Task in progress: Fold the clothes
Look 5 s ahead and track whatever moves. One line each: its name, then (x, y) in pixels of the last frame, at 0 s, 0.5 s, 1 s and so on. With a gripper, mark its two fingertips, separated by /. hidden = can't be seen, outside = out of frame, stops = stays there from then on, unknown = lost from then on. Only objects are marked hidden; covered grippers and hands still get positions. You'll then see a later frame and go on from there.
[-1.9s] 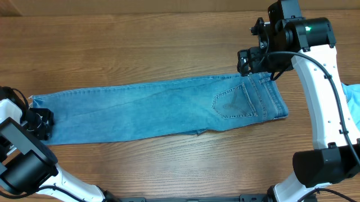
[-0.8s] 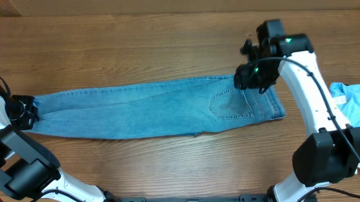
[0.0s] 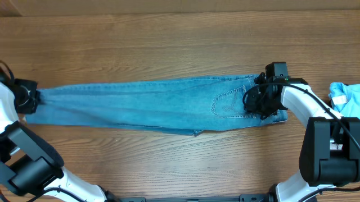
blue jeans: (168, 105) (170, 104) (170, 104) (170, 107) (171, 110) (170, 113) (166, 113) (155, 112) (129, 109) (147, 110) (159, 110)
robot's left gripper: (37, 100)/(37, 100) (35, 101)/(38, 94) (46, 104)/(53, 95) (82, 113)/(86, 111) (80, 113)/(86, 109) (57, 123)/(74, 103) (20, 119)/(44, 105) (43, 118)/(43, 118) outside (86, 60)/(86, 60) (136, 79)/(137, 78)
robot's right gripper: (246, 109)/(254, 111) (246, 109)/(255, 111) (246, 109)/(255, 111) (246, 109)/(256, 111) (245, 110)/(256, 112) (244, 110)/(255, 112) (244, 110)/(256, 113) (244, 110)/(257, 113) (252, 97)/(267, 99) stops

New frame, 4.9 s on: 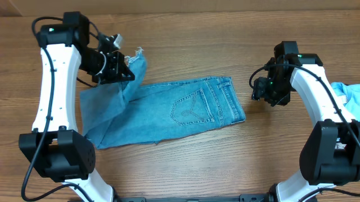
blue jeans: (157, 110) (164, 111) (165, 112) (165, 112) (164, 111) (167, 109) (173, 106) (150, 110) (188, 92) (179, 90) (160, 92)
robot's left gripper: (131, 78)/(132, 78) (156, 84)/(163, 82) (129, 93)/(139, 91) (128, 117)/(138, 115) (128, 121)/(138, 119) (120, 117)/(134, 114) (83, 112)/(98, 102) stops
robot's right gripper: (252, 99)/(268, 102) (252, 100)/(269, 103) (241, 103)/(264, 107) (231, 110)/(252, 115) (221, 104)/(233, 116) (236, 102)/(236, 102) (217, 84)/(217, 84) (156, 110)/(156, 109) (237, 62)/(238, 62) (197, 73)/(197, 72) (151, 104)/(151, 104)

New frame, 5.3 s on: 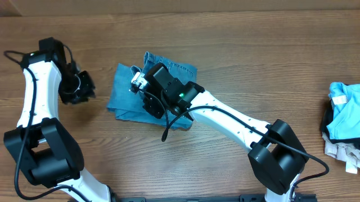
blue jeans: (154, 92) (154, 92) (148, 88) (144, 89) (143, 93) (142, 98) (141, 103) (141, 103) (142, 103) stops
robot's left gripper: (89, 99)/(94, 96) (120, 93)/(120, 92) (122, 96)/(122, 96) (121, 98)/(123, 97) (106, 100)/(115, 96) (80, 109)/(88, 104) (72, 111)/(79, 106) (112, 80)/(122, 77) (125, 99)/(134, 97) (121, 104)/(130, 103) (121, 118)/(127, 117)
robot's right gripper: (146, 102)/(146, 101) (147, 103)/(147, 102) (132, 92)/(133, 91) (121, 96)/(121, 95) (119, 95)/(119, 94) (120, 98)/(120, 97) (110, 117)/(116, 99) (172, 83)/(174, 81) (155, 122)/(156, 121) (170, 116)/(174, 116) (195, 90)/(202, 88)

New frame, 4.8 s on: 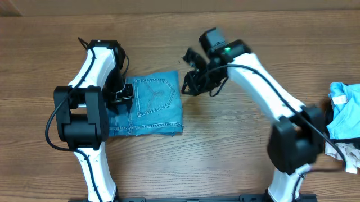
blue jeans: (143, 105) (143, 105) (143, 105) (149, 110) (151, 113) (147, 113) (139, 113) (138, 109) (137, 109) (136, 110) (146, 107)
robot's left gripper: (118, 114)/(127, 112) (109, 65)/(125, 64) (111, 73)/(128, 73) (113, 100)/(126, 100) (119, 107)/(127, 106) (107, 88)/(133, 84) (108, 88)/(134, 85) (105, 94)/(120, 93) (112, 107)/(114, 107) (111, 108)/(114, 108) (104, 114)/(115, 114)
robot's right gripper: (184, 93)/(190, 91) (186, 105)/(189, 104) (168, 131)/(170, 130) (175, 124)/(178, 123) (190, 108)/(203, 110) (174, 120)/(190, 126) (152, 116)/(168, 121) (156, 109)/(168, 114) (154, 108)/(165, 111) (150, 109)/(159, 110) (156, 112)/(157, 112)

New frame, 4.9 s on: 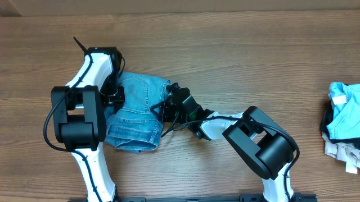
blue jeans: (136, 111) (190, 91) (264, 52) (295, 62) (326, 71) (357, 81) (357, 81) (353, 97) (353, 104) (355, 110) (355, 108)
light blue shirt: (347, 111) (347, 111) (347, 111) (348, 108) (349, 106) (349, 103) (349, 103) (345, 119) (346, 126) stops
black garment: (342, 122) (342, 122) (342, 122) (342, 122) (342, 122) (342, 122) (342, 122) (337, 126) (337, 129) (338, 126) (338, 126)
robot's left gripper: (103, 112)/(114, 111) (108, 102)/(119, 101) (110, 103)/(121, 101) (110, 103)/(121, 101) (111, 104)/(122, 102) (111, 104)/(122, 102) (112, 104)/(124, 102) (112, 104)/(124, 102) (112, 103)/(125, 101) (112, 103)/(125, 101) (105, 104)/(131, 100)
robot's right gripper: (153, 110)/(154, 110) (206, 89)/(207, 88) (272, 49)/(273, 49) outside outside outside outside outside outside outside outside

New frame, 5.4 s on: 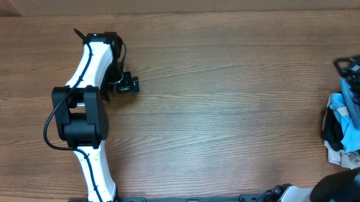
robot's left gripper: (109, 100)/(135, 96) (107, 81)/(131, 72) (92, 63)/(121, 56) (87, 106)/(121, 102) (83, 131)/(116, 126) (83, 132)/(116, 127) (83, 132)/(117, 127) (83, 132)/(117, 127) (79, 144)/(113, 138) (85, 119)/(116, 115) (92, 120)/(121, 117)
robot's right gripper: (332, 60)/(348, 77) (246, 52)/(274, 48) (270, 61)/(295, 63) (272, 104)/(306, 104) (269, 116)/(301, 117) (262, 120)/(297, 113) (252, 116)/(282, 111) stops

